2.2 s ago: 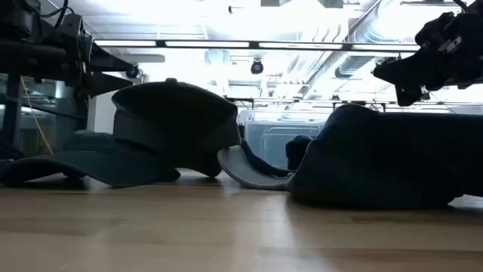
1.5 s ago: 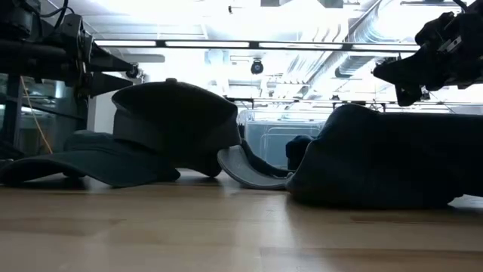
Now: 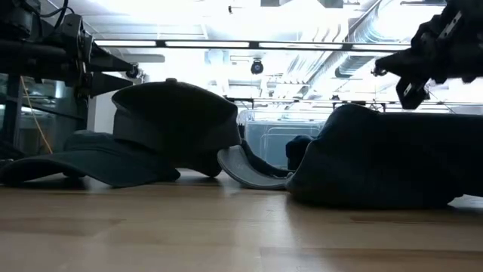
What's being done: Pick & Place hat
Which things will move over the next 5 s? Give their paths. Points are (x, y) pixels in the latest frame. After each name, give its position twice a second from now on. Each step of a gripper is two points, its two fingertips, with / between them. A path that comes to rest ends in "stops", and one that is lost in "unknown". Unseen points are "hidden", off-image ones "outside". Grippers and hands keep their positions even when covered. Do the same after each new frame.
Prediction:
navy blue cap: (400, 157) (400, 157) (400, 157) (400, 157) (400, 157) (400, 157) (400, 157) (402, 160) (410, 174) (379, 124) (340, 59)
robot's right gripper: (377, 62)/(377, 62) (387, 62)/(387, 63) (397, 88)/(408, 118) (388, 120)/(412, 160) (385, 149)/(409, 182) (381, 152)/(400, 186) (396, 160)/(406, 188) (405, 170)/(409, 183) (416, 164)/(416, 166) (429, 98)/(429, 101) (356, 56)/(356, 58)

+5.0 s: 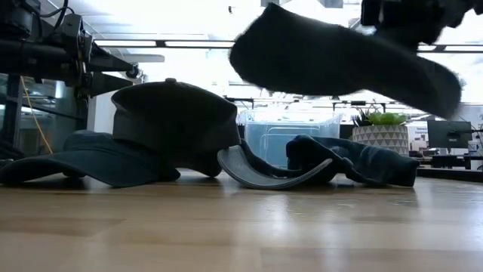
navy blue cap: (340, 59) (298, 44) (287, 44) (279, 85) (278, 115) (282, 124) (287, 134) (293, 145) stops
robot's right gripper: (356, 56)/(356, 58) (317, 24)/(318, 25) (305, 32)/(306, 33) (291, 81)/(292, 82) (295, 104)/(297, 105) (296, 108)/(298, 109) (297, 111)/(304, 113) (295, 103)/(309, 107) (287, 74)/(298, 83) (300, 63)/(305, 81) (352, 90)/(347, 111)

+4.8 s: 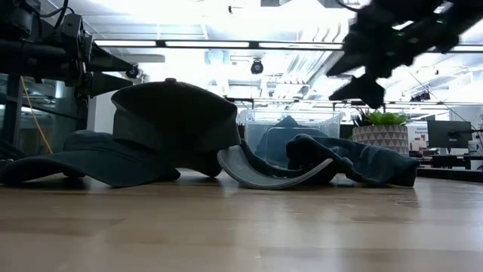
blue denim cap: (350, 160) (350, 160) (350, 160) (350, 160) (350, 160) (352, 161) (355, 153) (366, 125) (334, 77) (312, 51) (310, 51)
robot's right gripper: (328, 76)/(330, 99) (352, 110)/(347, 120) (325, 122)/(324, 117) (297, 135)/(301, 123) (310, 158)/(315, 143) (319, 165)/(322, 153) (326, 137)/(326, 136) (339, 86)/(339, 86) (322, 30)/(322, 30) (309, 13)/(310, 13) (303, 16)/(303, 16)

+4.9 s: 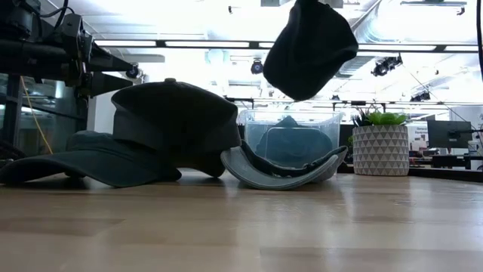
blue denim cap: (310, 50) (309, 57) (305, 68) (299, 83) (294, 95) (294, 107) (292, 110) (289, 123) (288, 131) stops
robot's right gripper: (303, 14)/(303, 14) (302, 22)/(302, 22) (296, 32)/(296, 32) (287, 54)/(287, 54) (283, 65)/(283, 65) (284, 74)/(284, 74) (283, 75)/(283, 75) (282, 97)/(282, 97) (286, 114)/(286, 114) (296, 115)/(297, 115) (284, 115)/(284, 115)

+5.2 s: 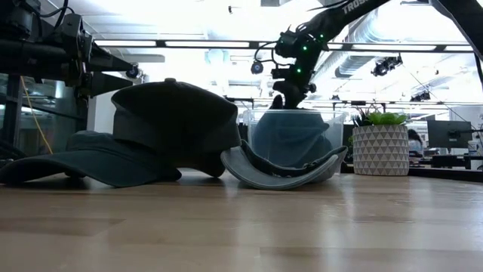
robot's right gripper: (286, 115)/(287, 115) (281, 114)/(287, 112) (275, 96)/(280, 95) (293, 96)/(293, 96) (280, 114)/(280, 114) (267, 121)/(267, 121) (258, 100)/(258, 100) (267, 99)/(267, 99) (288, 107)/(288, 107) (296, 120)/(296, 120) (285, 113)/(285, 113)

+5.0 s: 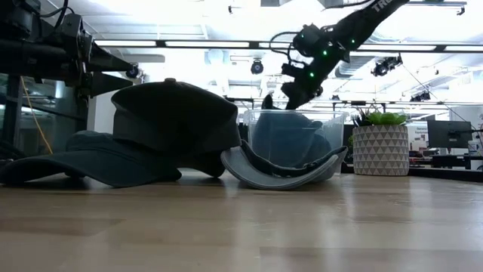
dark gray structured cap: (177, 126) (177, 126) (177, 126) (177, 126) (177, 126) (177, 126) (177, 126) (180, 124) (182, 125) (182, 119) (203, 89)
robot's right gripper: (285, 113)/(285, 113) (283, 76)/(283, 76) (283, 59)/(282, 59) (288, 61)/(284, 70) (241, 80)/(242, 85) (224, 89)/(227, 86) (205, 110)/(212, 100) (210, 99)/(214, 95) (208, 107)/(208, 107) (213, 90)/(213, 90) (210, 52)/(210, 52)

